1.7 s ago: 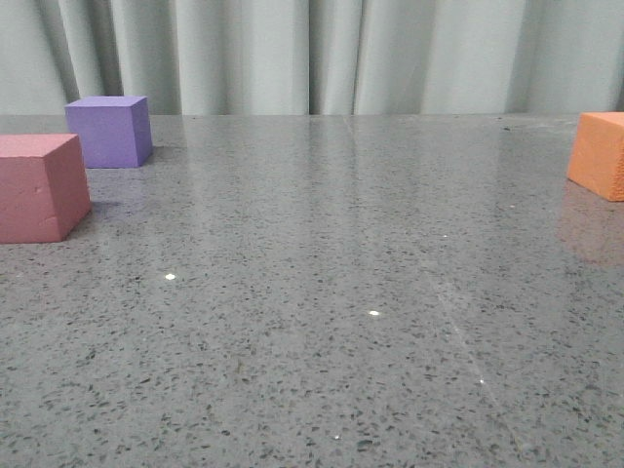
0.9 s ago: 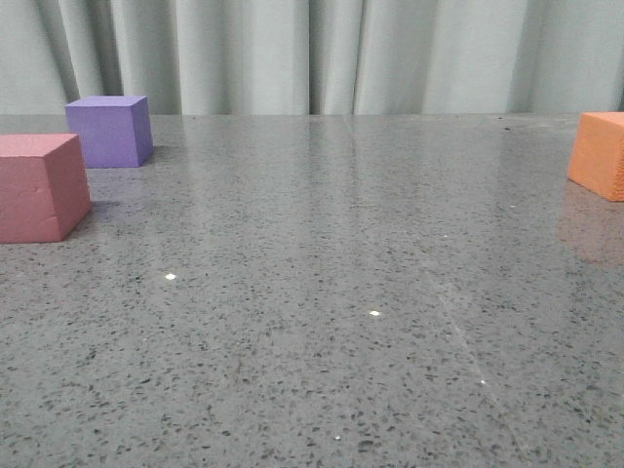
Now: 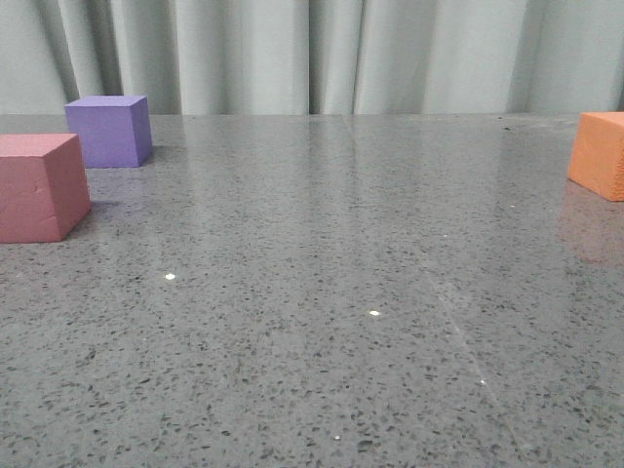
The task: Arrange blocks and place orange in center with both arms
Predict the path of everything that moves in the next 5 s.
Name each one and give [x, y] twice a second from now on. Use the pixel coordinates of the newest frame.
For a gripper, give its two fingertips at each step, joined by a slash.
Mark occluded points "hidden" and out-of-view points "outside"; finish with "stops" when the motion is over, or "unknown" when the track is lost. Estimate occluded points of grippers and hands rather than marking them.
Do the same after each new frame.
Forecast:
orange block: [608, 156] [608, 156] [608, 156] [608, 156] [605, 155] [487, 147] [369, 138] [323, 145] [314, 149] [310, 151] [307, 152]
robot's right gripper: outside outside outside [593, 117]/outside [592, 144]/outside [476, 78]/[529, 77] [337, 106]/[390, 114] [295, 127]/[347, 138] [289, 132]/[348, 144] [279, 74]/[350, 94] outside

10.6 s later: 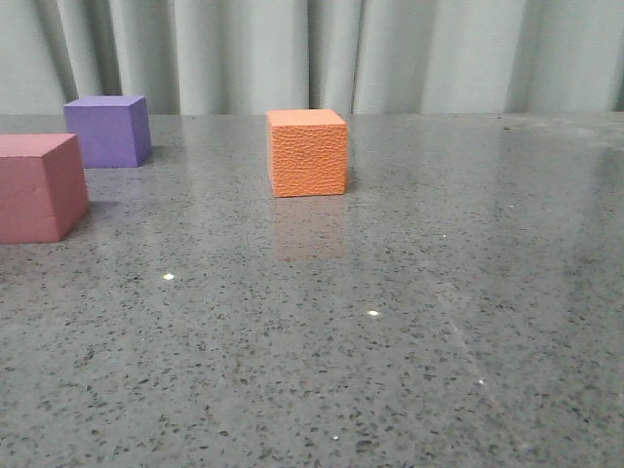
orange block: [307, 152] [307, 152] [307, 152] [307, 152] [307, 152] [307, 152] [308, 152] [310, 151] [253, 66] [150, 2] [36, 11]
robot's left gripper: outside outside outside [272, 20]/[352, 15] [257, 33]/[338, 28] [260, 81]/[338, 77] [267, 136]/[342, 132] [285, 133]/[337, 129] [270, 91]/[312, 93] outside outside

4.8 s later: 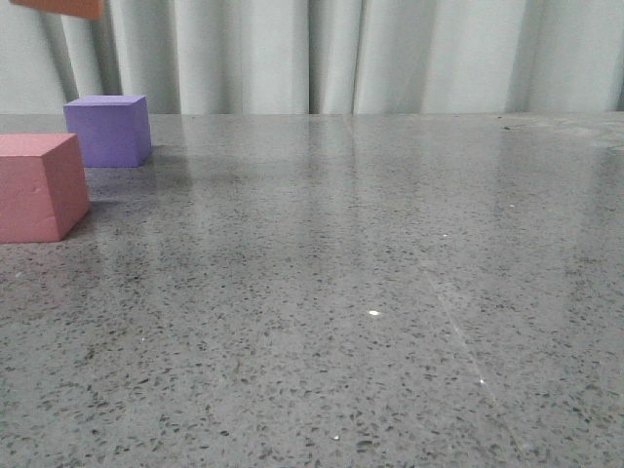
orange block: [59, 1] [44, 27] [53, 68] [61, 114] [76, 140] [78, 147] [75, 142] [73, 132] [72, 132] [73, 143] [74, 156]
robot's left gripper: outside [16, 3]/[64, 1] [49, 47]/[94, 46] [44, 94]/[88, 94] [65, 128]/[106, 128] [68, 132]/[110, 132] [63, 136]/[117, 138] [52, 113]/[108, 114] [54, 115]/[109, 115] [41, 119]/[105, 124] [48, 84]/[108, 85]

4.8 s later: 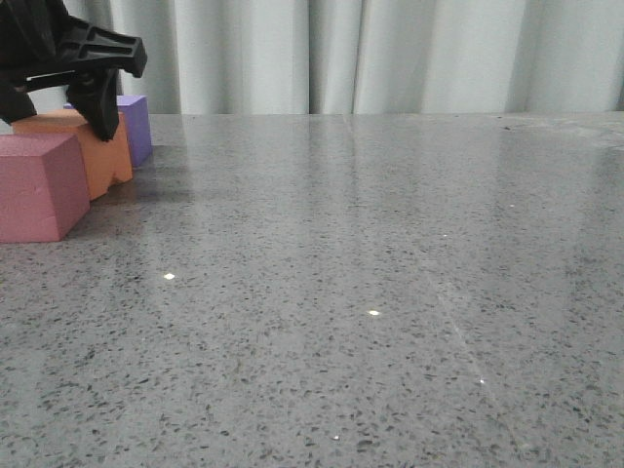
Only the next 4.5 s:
robot's left gripper: [42, 120]/[102, 124] outside outside outside outside outside outside outside stops

